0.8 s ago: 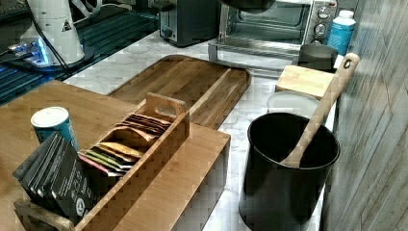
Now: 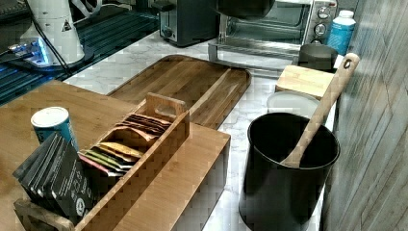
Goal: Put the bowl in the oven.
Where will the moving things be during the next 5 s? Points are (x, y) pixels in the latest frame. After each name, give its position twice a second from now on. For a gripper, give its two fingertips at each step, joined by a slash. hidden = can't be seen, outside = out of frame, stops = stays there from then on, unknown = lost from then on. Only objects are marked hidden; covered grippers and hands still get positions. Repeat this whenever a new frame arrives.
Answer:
black bowl: (245, 4) (246, 9) (250, 13) (255, 14) (260, 15) (262, 14) (261, 10) (263, 9) (259, 17) (257, 24) (258, 25)
robot gripper: outside outside (237, 15)/(240, 11) (247, 19)/(249, 14) (257, 23)/(258, 18) (260, 24)/(262, 19) (259, 24)/(261, 18) (258, 24)/(260, 18) (252, 31)/(254, 25) (247, 36)/(253, 25) (245, 33)/(253, 19)

